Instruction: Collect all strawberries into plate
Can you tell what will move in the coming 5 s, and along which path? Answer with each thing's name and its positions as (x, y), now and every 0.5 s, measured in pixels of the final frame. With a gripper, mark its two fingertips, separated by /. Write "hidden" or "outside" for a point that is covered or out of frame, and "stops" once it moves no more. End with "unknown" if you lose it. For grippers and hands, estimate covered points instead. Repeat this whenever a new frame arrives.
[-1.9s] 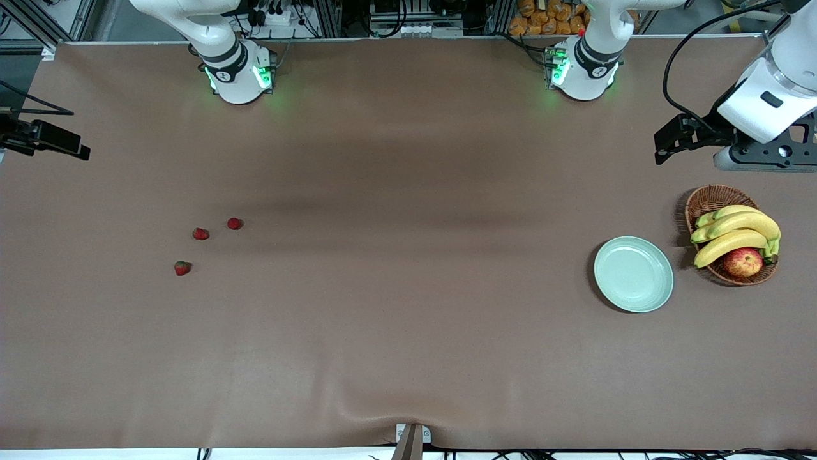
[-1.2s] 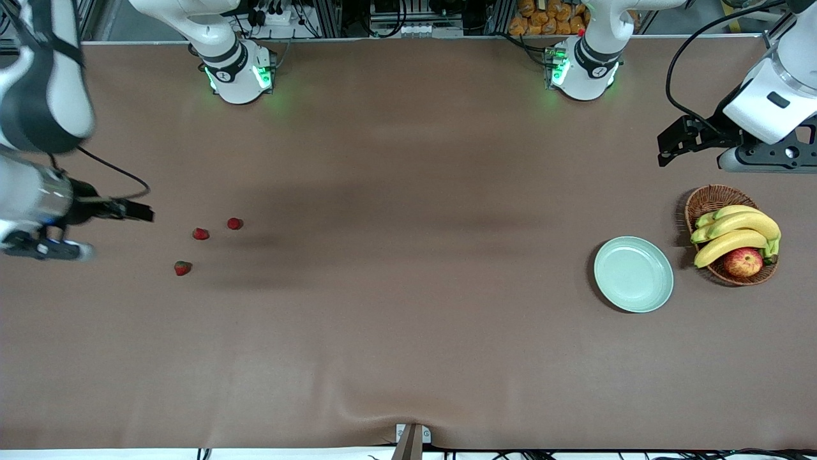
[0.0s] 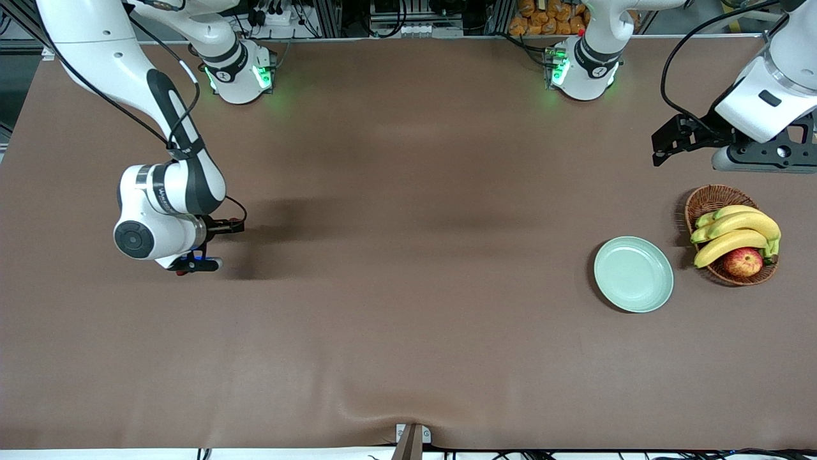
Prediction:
red strawberry: (235, 224) (235, 224) (235, 224) (235, 224) (235, 224) (235, 224) hidden hidden hidden (374, 241) (382, 244)
robot's right gripper: (206, 223)/(239, 224) (215, 219)/(243, 219) (226, 222)/(251, 222) (228, 222)/(247, 222) (228, 222)/(241, 222) (229, 222)/(238, 222) (224, 232)/(233, 232) (241, 254)/(250, 254) (318, 248)/(327, 246) (364, 245)/(373, 242) (379, 244)/(389, 241)

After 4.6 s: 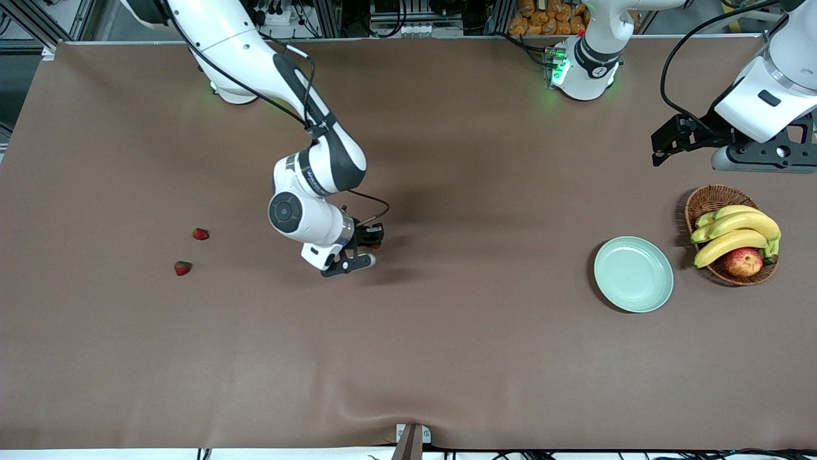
robot's left gripper: (655, 163)/(710, 165) (655, 163)/(709, 165) (655, 163)/(709, 165) (654, 163)/(708, 165) (654, 163)/(708, 165) (620, 184)/(670, 189) (493, 237)/(538, 237) (376, 238)/(414, 240) (376, 236)/(410, 240) (391, 248)/(423, 251) (378, 246)/(411, 249)
robot's right gripper: (371, 243)/(379, 240) (379, 244)/(391, 241) (346, 257)/(377, 250) (256, 260)/(287, 256) (177, 265)/(210, 264) (155, 271)/(188, 272) (156, 273)/(189, 273) (158, 270)/(191, 271) (165, 267)/(192, 267) (175, 266)/(187, 266) (172, 276)/(183, 276)

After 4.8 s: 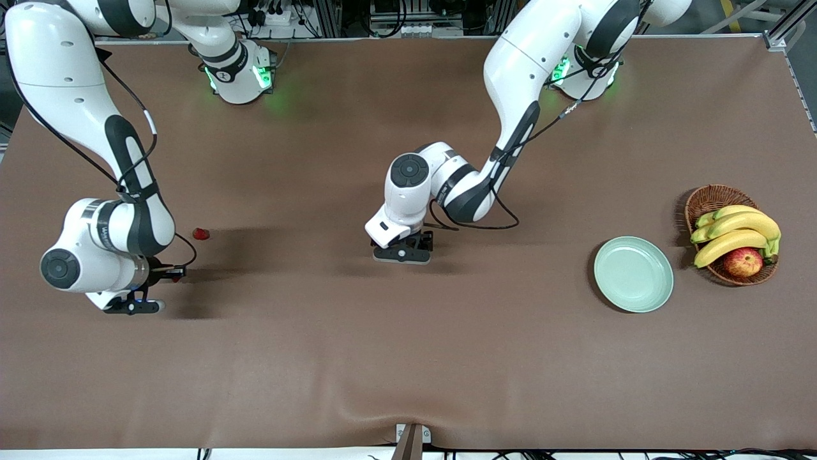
red strawberry: (177, 275) (210, 283) (225, 284) (229, 284) (230, 284) (230, 284) (247, 281) (302, 268) (362, 253) (375, 245) (377, 243)
robot's left gripper: (383, 250)/(416, 252) (369, 242)/(403, 245) (374, 256)/(407, 260) (374, 257)/(406, 261) (375, 260)/(403, 263) (382, 264)/(393, 265) (407, 280)/(419, 278) (535, 317)/(546, 310) (630, 296)/(640, 289) (634, 269)/(644, 262) (624, 268)/(635, 260)
robot's right gripper: (172, 271)/(183, 271) (201, 284)/(213, 283) (219, 282)/(231, 282) (226, 282)/(237, 281) (226, 282)/(238, 281) (226, 282)/(238, 281) (233, 280)/(244, 279) (301, 264)/(312, 263) (355, 251)/(367, 249) (369, 244)/(380, 242) (365, 242)/(390, 240)

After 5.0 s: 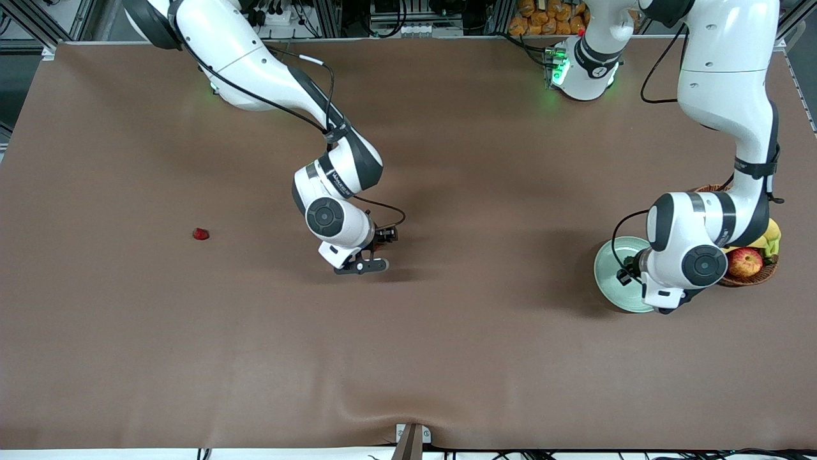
robot's left gripper: (624, 268)/(635, 260) (596, 287)/(625, 269) (524, 286)/(555, 267) (452, 277)/(484, 263) (383, 259)/(416, 253) (364, 251)/(396, 250) (359, 244)/(391, 246) (365, 245)/(384, 246) (381, 252)/(392, 251) (479, 310)/(489, 303) (573, 329)/(582, 320)
robot's right gripper: (366, 242)/(390, 239) (318, 269)/(350, 271) (220, 262)/(254, 270) (175, 244)/(209, 249) (185, 232)/(217, 236) (179, 230)/(210, 233) (184, 230)/(213, 233) (188, 231)/(212, 232) (191, 236)/(211, 238) stops

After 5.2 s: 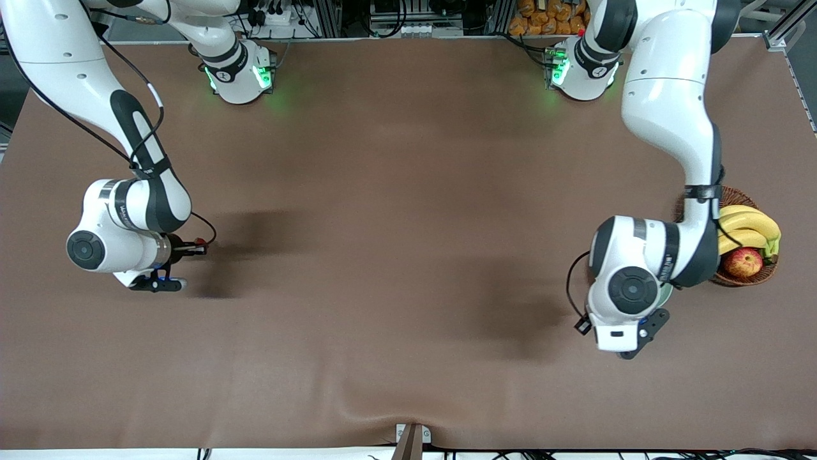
red strawberry: (199, 243) (248, 259) (323, 248) (368, 241) (381, 234) (380, 233) (380, 233) (380, 233) hidden hidden hidden
robot's left gripper: (589, 317)/(597, 308) (614, 293)/(623, 285) (615, 285)/(624, 276) (631, 289)/(639, 280) (629, 289)/(645, 272) (611, 298)/(636, 272) (515, 283)/(545, 263) (419, 248)/(452, 235) (368, 238)/(401, 230) stops
robot's right gripper: (194, 248)/(205, 248) (245, 266)/(255, 268) (317, 253)/(327, 256) (365, 245)/(375, 247) (373, 242)/(385, 243) (358, 250)/(389, 254) (305, 260)/(338, 267) (198, 215)/(239, 226) (87, 187)/(131, 191) (29, 178)/(78, 180) (7, 158)/(60, 160)

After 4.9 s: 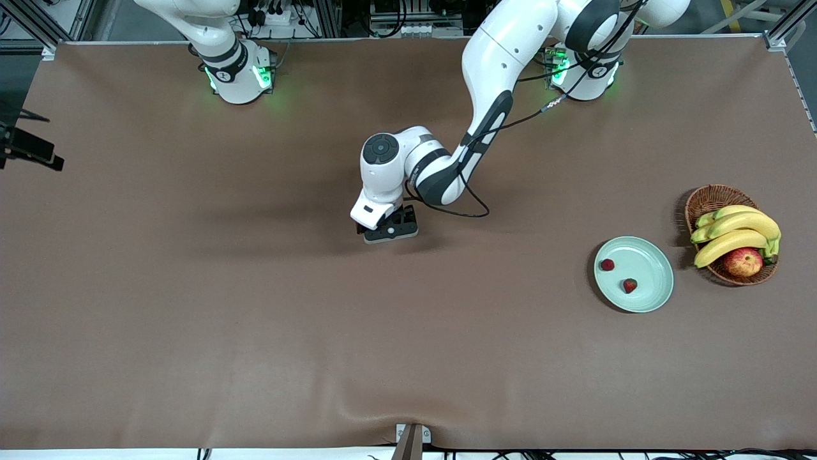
red strawberry: hidden hidden hidden hidden hidden hidden (642, 293) (650, 285) (654, 279) stops
robot's left gripper: (370, 235)/(401, 229) (366, 237)/(398, 233) (368, 237)/(390, 234) (372, 231)/(386, 229) (421, 257)/(435, 250) (560, 301)/(568, 287) (641, 301)/(645, 285) (648, 294)/(651, 278) (660, 309)/(667, 274) (663, 307)/(683, 274) (669, 268)/(705, 244)
robot's right gripper: (9, 164)/(62, 166) (11, 149)/(64, 151) (14, 146)/(66, 149) (14, 146)/(66, 149) (20, 148)/(72, 151) (23, 149)/(74, 152) (24, 151)/(75, 154) (20, 151)/(71, 155) (19, 151)/(70, 155) (14, 156)/(66, 160) (10, 159)/(61, 164)

